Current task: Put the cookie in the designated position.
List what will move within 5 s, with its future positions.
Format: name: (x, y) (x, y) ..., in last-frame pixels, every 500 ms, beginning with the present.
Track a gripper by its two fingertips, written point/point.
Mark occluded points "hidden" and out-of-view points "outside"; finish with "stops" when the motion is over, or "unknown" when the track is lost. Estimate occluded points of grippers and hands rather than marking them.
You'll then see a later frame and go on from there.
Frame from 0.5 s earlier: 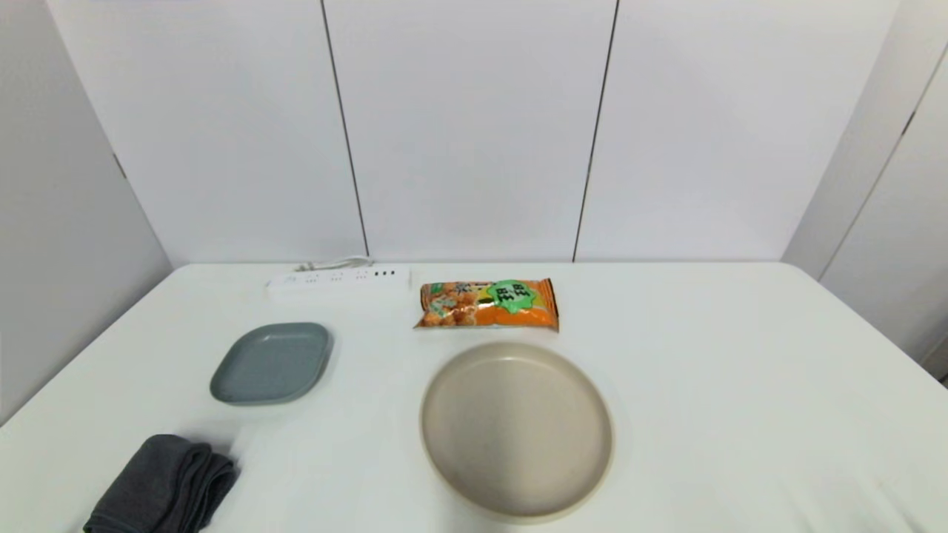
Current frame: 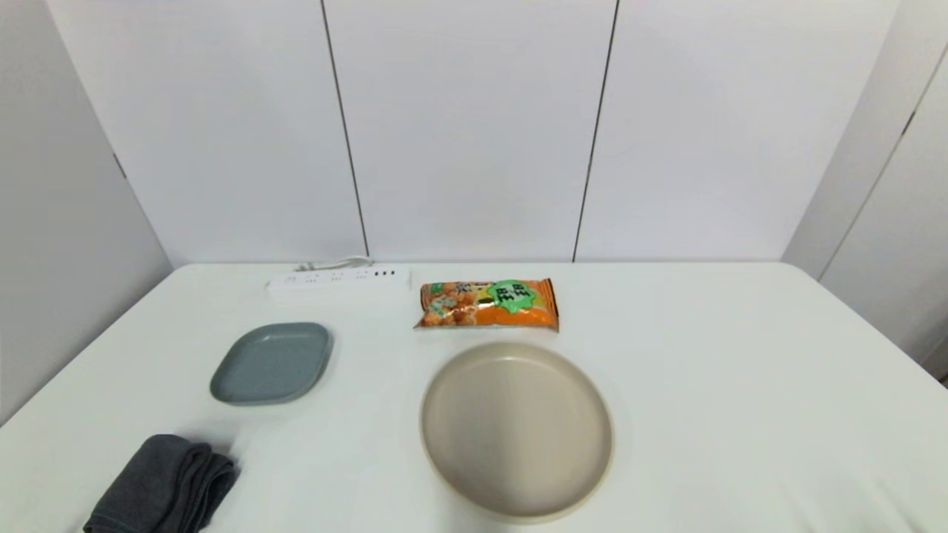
orange snack bag: (489, 305) (489, 305) (489, 305) (489, 305) (489, 305) (489, 305) (489, 305) (489, 303) (480, 295) (460, 286) (421, 291)
robot's left gripper: outside outside (33, 267)/(139, 313) (339, 206)/(384, 273) (444, 251)/(474, 310) (464, 271)/(490, 324) (465, 280)/(489, 329) (469, 311)/(480, 333) (466, 306)/(475, 322) (450, 291)/(458, 303) (377, 296)/(388, 306)

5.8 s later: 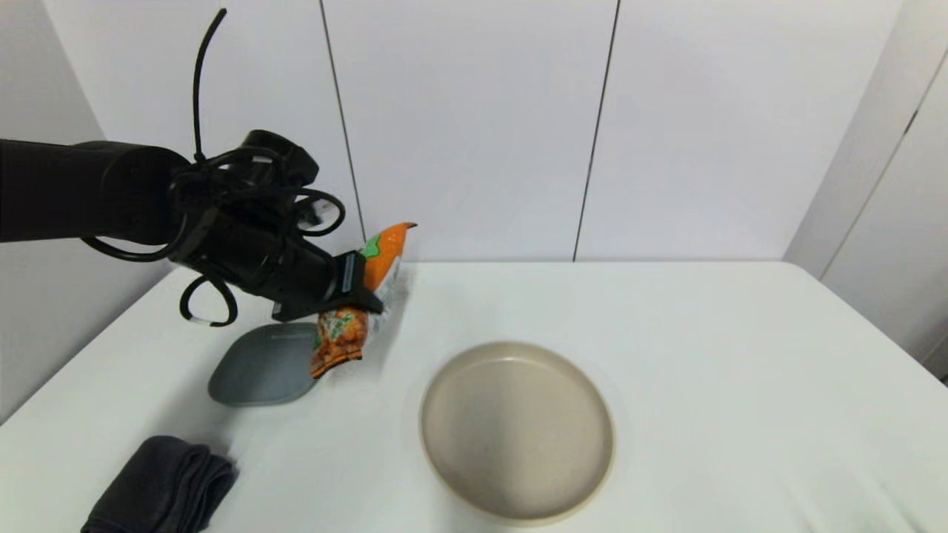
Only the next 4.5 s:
orange snack bag: (358, 299) (371, 365) (389, 374) stops
robot's left gripper: (363, 315)/(379, 312) (351, 356)/(378, 349) (334, 360)/(386, 350) (258, 385)/(314, 416) (103, 399)/(180, 443) (2, 503)/outside outside outside stops

